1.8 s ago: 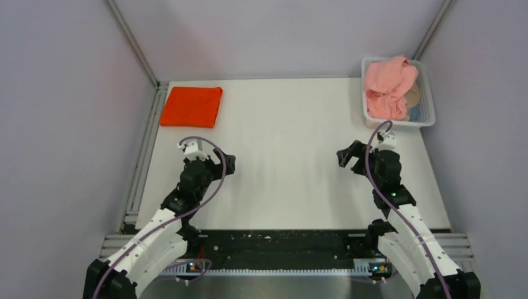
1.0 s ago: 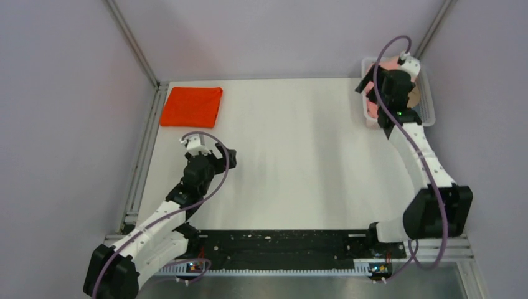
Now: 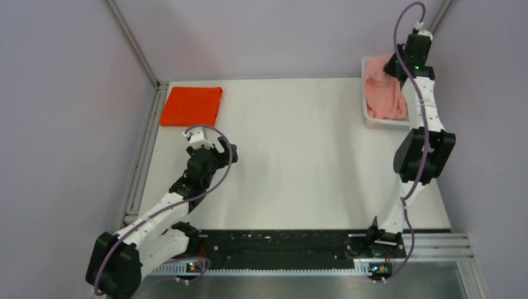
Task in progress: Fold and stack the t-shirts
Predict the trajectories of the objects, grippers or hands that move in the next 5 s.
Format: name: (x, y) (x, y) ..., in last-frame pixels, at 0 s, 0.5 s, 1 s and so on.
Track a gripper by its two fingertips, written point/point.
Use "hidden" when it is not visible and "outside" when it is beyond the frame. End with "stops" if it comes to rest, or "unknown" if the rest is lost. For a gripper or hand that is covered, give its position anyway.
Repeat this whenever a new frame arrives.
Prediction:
pink t-shirt: (389, 87) (312, 75) (288, 133) (292, 145) (294, 151) (294, 151) (294, 151) (292, 153) (283, 152) (276, 137) (297, 142)
robot's left gripper: (213, 152)/(234, 145) (208, 150)/(228, 143) (206, 160)/(225, 151) (230, 174)/(249, 169) (248, 160)/(265, 154) (265, 156)/(269, 154) (266, 156)/(267, 156) (265, 155)/(265, 155) (243, 140)/(243, 140) (209, 117)/(209, 117) (151, 99)/(151, 99)
robot's right gripper: (385, 67)/(386, 67) (327, 32)/(328, 31) (303, 129)/(323, 130) (286, 149)/(303, 130) (279, 185)/(279, 161) (281, 184)/(281, 164) (278, 179)/(277, 165) (276, 171)/(276, 170) (303, 141)/(303, 141) (351, 106)/(352, 106) (424, 72)/(425, 72)

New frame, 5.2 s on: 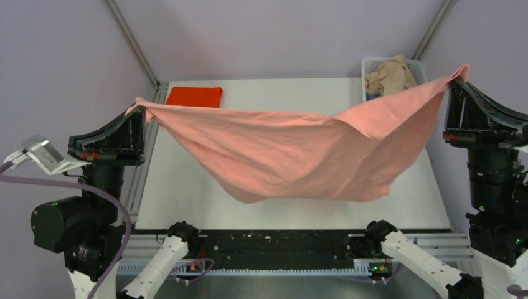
pink t-shirt: (309, 149) (293, 158) (291, 168) (292, 165) (292, 165) (293, 167) stops
robot's left gripper: (140, 101)/(141, 101) (182, 76)/(183, 76) (218, 114)/(231, 108) (221, 113)/(240, 104) (219, 153)/(238, 143) (220, 173)/(237, 160) (205, 200)/(223, 184) (209, 155)/(220, 145) (221, 148)/(221, 148) (219, 141)/(219, 141) (249, 138)/(249, 138)
robot's right gripper: (455, 74)/(456, 74) (409, 49)/(410, 49) (349, 87)/(350, 87) (327, 91)/(349, 92) (316, 129)/(336, 133) (322, 133)/(342, 140) (329, 132)/(349, 140) stops

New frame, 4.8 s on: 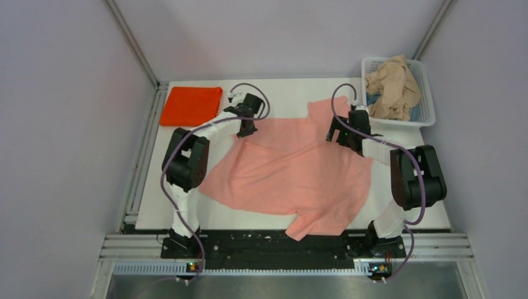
pink t-shirt: (296, 169) (290, 169) (289, 169) (288, 167) (294, 157) (298, 149) stops
robot's left gripper: (244, 134)/(244, 134) (218, 142)/(219, 141) (216, 142)/(236, 131) (237, 140)/(255, 131) (250, 116)/(266, 107) (247, 115)/(263, 107) (225, 169)/(246, 160) (206, 201)/(221, 188) (217, 183)/(217, 183) (210, 179)/(210, 179) (211, 179)/(211, 179)
robot's right gripper: (328, 136)/(349, 141) (328, 137)/(349, 142) (328, 137)/(349, 142) (315, 135)/(336, 138) (324, 113)/(344, 118) (327, 111)/(348, 115) (333, 128)/(354, 133) (338, 139)/(359, 146) (342, 143)/(363, 151) (321, 162)/(343, 164) (325, 222)/(345, 217)

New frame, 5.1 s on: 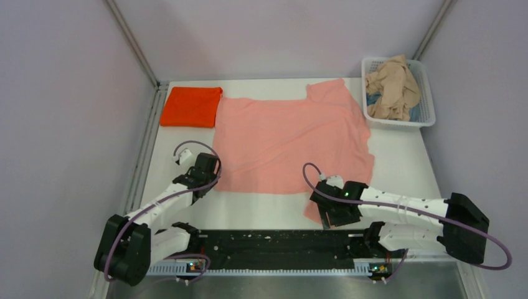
pink t-shirt: (298, 149) (297, 151) (295, 155) (295, 150) (295, 140) stops
robot's left gripper: (211, 179)/(211, 179) (210, 179)/(210, 179) (207, 190)/(207, 190) (212, 185)/(212, 185) (213, 162)/(213, 162) (212, 151)/(212, 151) (204, 146)/(219, 131) (224, 147)/(242, 135) (230, 158)/(248, 147) (229, 152)/(247, 141) (233, 145)/(251, 134)
robot's right gripper: (328, 225)/(346, 221) (329, 220)/(330, 219) (340, 225)/(340, 225) (337, 190)/(338, 190) (340, 155)/(341, 155) (341, 144)/(341, 145) (330, 130)/(343, 132) (320, 144)/(342, 147) (304, 139)/(324, 142) (294, 120)/(314, 122) (315, 136)/(336, 141)

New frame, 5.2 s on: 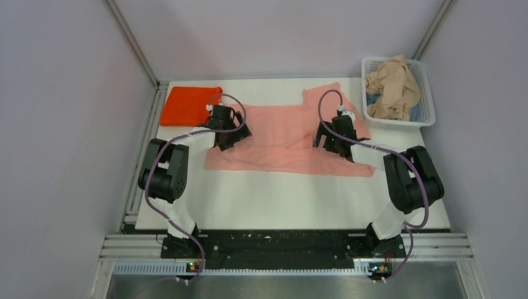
pink t-shirt: (295, 136) (295, 159) (295, 176) stops
robot's left gripper: (233, 146)/(250, 135) (232, 174)/(249, 163) (223, 188)/(241, 176) (201, 148)/(218, 134) (206, 146)/(215, 139) (208, 142)/(215, 137) (212, 139)/(212, 139) stops
robot's right gripper: (315, 142)/(336, 147) (326, 169)/(347, 178) (333, 185)/(355, 194) (331, 158)/(354, 164) (332, 157)/(356, 163) (333, 157)/(357, 163) (333, 157)/(357, 162) (327, 120)/(350, 128) (320, 109)/(338, 112) (326, 119)/(335, 121) (327, 115)/(328, 115)

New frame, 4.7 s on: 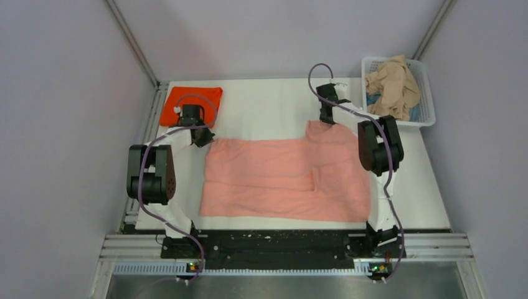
pink t-shirt: (295, 177) (296, 168) (296, 169) (296, 173) (297, 179) (296, 181) (295, 182) (293, 178) (286, 159) (290, 149) (292, 148)
robot's left gripper: (212, 140)/(212, 140) (211, 135)/(211, 135) (214, 139)/(214, 139) (211, 151)/(211, 151) (201, 157)/(201, 157) (201, 167)/(202, 167) (191, 170)/(204, 153) (230, 171)/(247, 160) (249, 186)/(265, 176) (279, 187)/(294, 177) (277, 191)/(296, 186)
robot's right gripper: (330, 121)/(331, 121) (325, 105)/(325, 105) (328, 116)/(328, 116) (336, 131)/(336, 131) (346, 143)/(346, 143) (347, 167)/(352, 168) (339, 168)/(360, 177) (323, 165)/(342, 177) (294, 109)/(311, 117) (274, 94)/(290, 97) (287, 97)/(307, 98)

